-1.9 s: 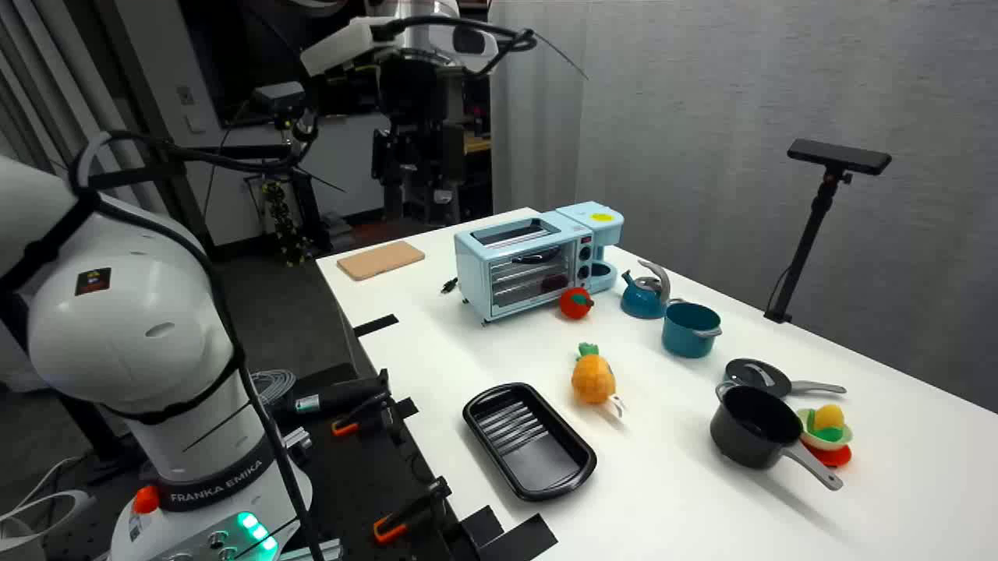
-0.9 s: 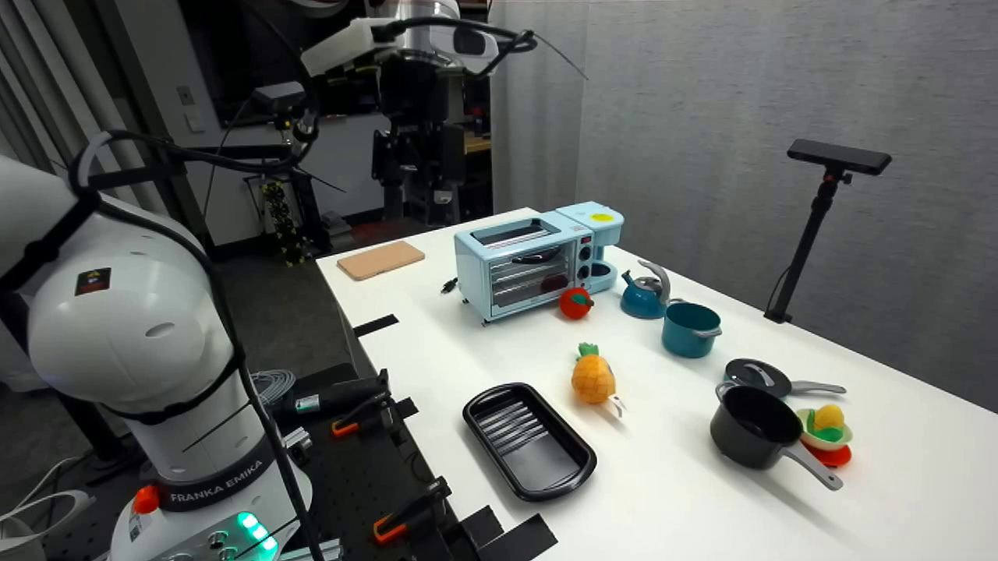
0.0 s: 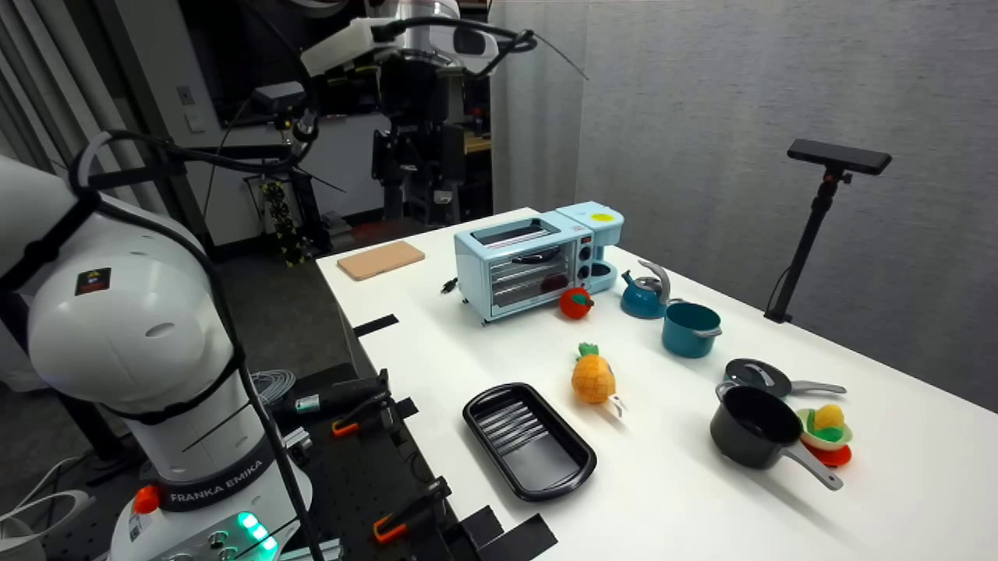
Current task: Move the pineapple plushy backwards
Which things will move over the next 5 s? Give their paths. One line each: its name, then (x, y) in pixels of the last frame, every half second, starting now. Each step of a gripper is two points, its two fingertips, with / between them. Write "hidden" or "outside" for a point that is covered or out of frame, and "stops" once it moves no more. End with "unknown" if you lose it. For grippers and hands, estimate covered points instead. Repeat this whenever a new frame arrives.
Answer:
gripper: (438, 224)/(397, 218) (438, 224)/(397, 218) (438, 224)/(397, 218) (438, 224)/(397, 218) (438, 227)/(398, 220) (454, 222)/(413, 217) (482, 223)/(441, 218) (515, 238)/(473, 229) (565, 254)/(520, 244) (597, 263)/(551, 256) (567, 280)/(525, 271)

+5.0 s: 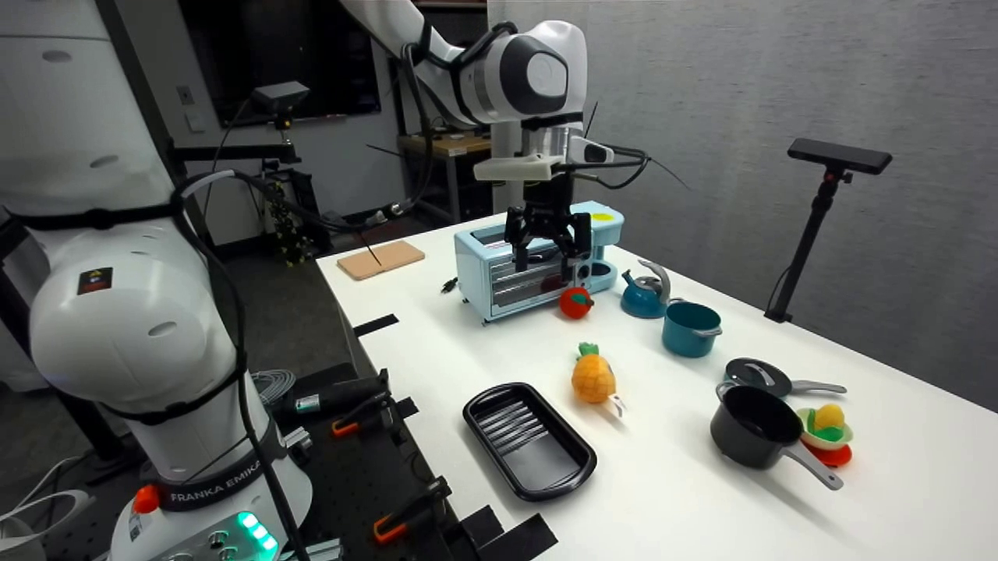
gripper: (567, 280)/(525, 271) (561, 282)/(519, 273) (562, 282)/(520, 273) (566, 282)/(524, 275) (572, 297)/(531, 291) (577, 309)/(539, 303) (603, 312)/(568, 305) (597, 333)/(564, 326) (596, 356)/(563, 348) (610, 369)/(577, 361) (615, 377)/(589, 370)

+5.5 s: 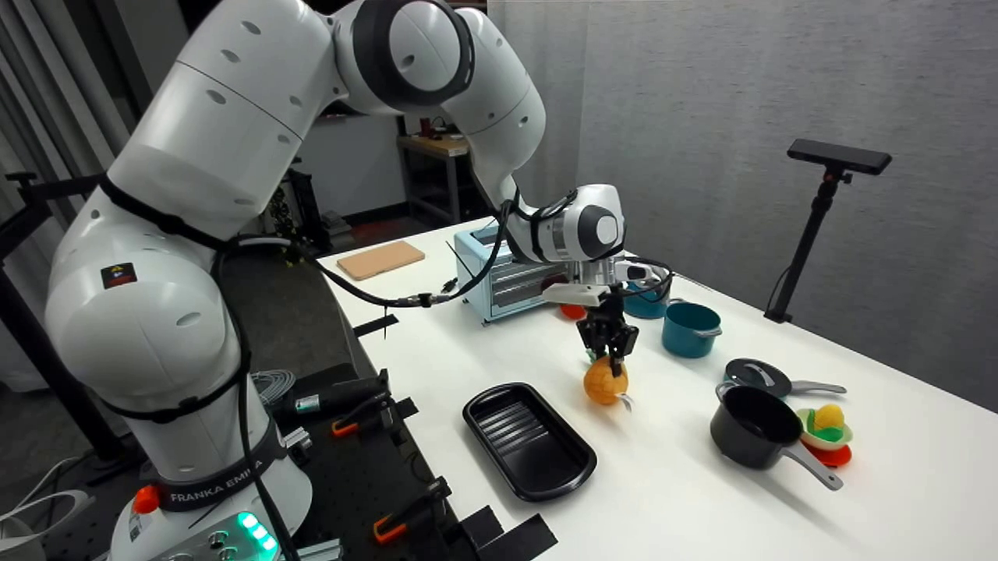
pineapple plush toy: (605, 379) (608, 356) (613, 335) (626, 320) (632, 309) (634, 304) (635, 309) (624, 343) stops
gripper: (615, 373)/(603, 370) (620, 345)/(614, 343) (618, 331)/(615, 328) (632, 317)/(630, 313) (636, 304)/(634, 301) (638, 301)/(636, 296) (643, 303)/(637, 289) stops

